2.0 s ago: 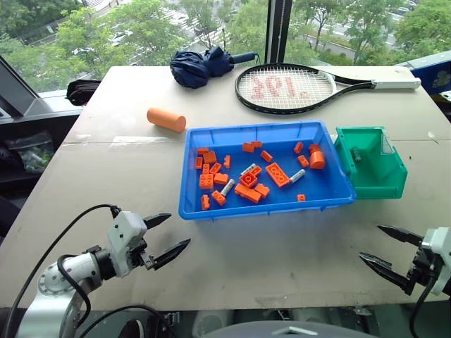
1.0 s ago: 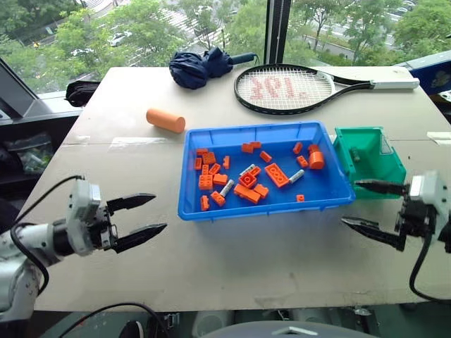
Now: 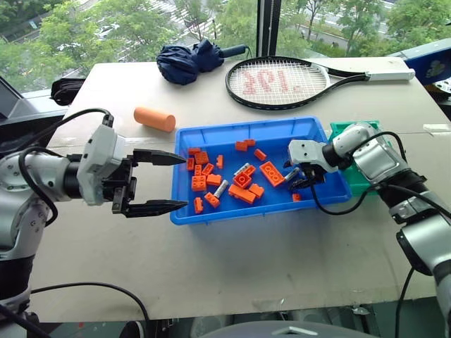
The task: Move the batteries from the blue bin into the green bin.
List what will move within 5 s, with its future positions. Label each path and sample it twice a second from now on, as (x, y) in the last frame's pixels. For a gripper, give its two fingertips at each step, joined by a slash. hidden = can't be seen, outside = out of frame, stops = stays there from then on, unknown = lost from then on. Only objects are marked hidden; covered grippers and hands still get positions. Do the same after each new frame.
gray battery: (292, 174) (299, 163) (359, 142) (358, 157) hidden (357, 163) hidden (357, 163) (357, 163) hidden (359, 163)
gray battery: (242, 170) (243, 169) (241, 170) (236, 170) (237, 169) (236, 170) (237, 169) (237, 170) (234, 172) (231, 142) (354, 128)
left gripper: (186, 161)/(188, 203) (200, 148)/(202, 192) (228, 128)/(233, 170) (205, 136)/(212, 173) (155, 161)/(165, 193) (142, 161)/(154, 193) (146, 157)/(156, 191) (150, 156)/(160, 189) (149, 158)/(160, 190) (154, 153)/(163, 187) (206, 128)/(214, 165)
right gripper: (283, 166)/(289, 188) (300, 158)/(299, 169) (361, 139)/(358, 148) (349, 116)/(336, 143) (252, 129)/(246, 162) (232, 153)/(228, 173) (243, 157)/(236, 177) (241, 159)/(235, 182) (237, 166)/(235, 176) (236, 138)/(233, 147) (358, 129)/(353, 136)

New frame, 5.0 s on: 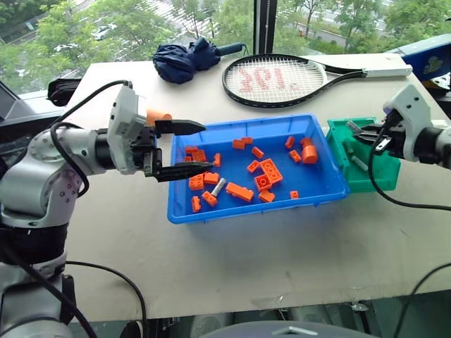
gray battery: (354, 128) (357, 171) stops
gray battery: (218, 187) (218, 187) (221, 187) (223, 186) (223, 186) (226, 187) (227, 188) (228, 188) (247, 176) (283, 157) (293, 164)
left gripper: (206, 128)/(214, 165) (211, 131)/(220, 165) (220, 158)/(227, 188) (226, 164)/(224, 192) (233, 167)/(220, 193) (232, 173)/(213, 198) (234, 179)/(211, 203) (235, 179)/(223, 197) (252, 167)/(244, 186) (284, 147)/(283, 168) (278, 131)/(279, 162)
right gripper: (358, 129)/(353, 136) (380, 126)/(353, 149) (344, 150)/(325, 180) (341, 168)/(323, 202) (343, 174)/(326, 211) (336, 167)/(319, 206) (333, 164)/(316, 203) (332, 165)/(314, 203) (338, 163)/(318, 198) (351, 158)/(327, 189) (344, 152)/(319, 180)

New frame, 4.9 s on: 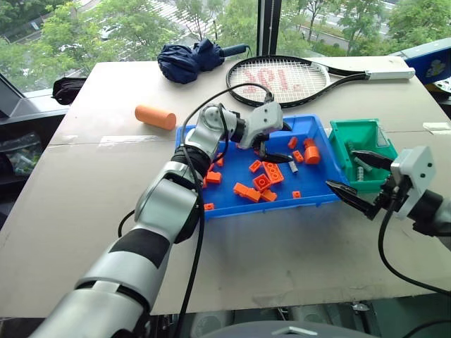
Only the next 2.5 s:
gray battery: (292, 165) (295, 163) (291, 163) (288, 163) (364, 137) (375, 165)
left gripper: (292, 129)/(293, 159) (225, 142)/(223, 175) (215, 144)/(215, 179) (204, 146)/(206, 184) (226, 125)/(229, 164) (216, 133)/(223, 169)
right gripper: (351, 152)/(326, 182) (316, 151)/(293, 171) (305, 154)/(291, 170) (295, 156)/(290, 169) (367, 139)/(361, 147) (395, 147)/(371, 158)

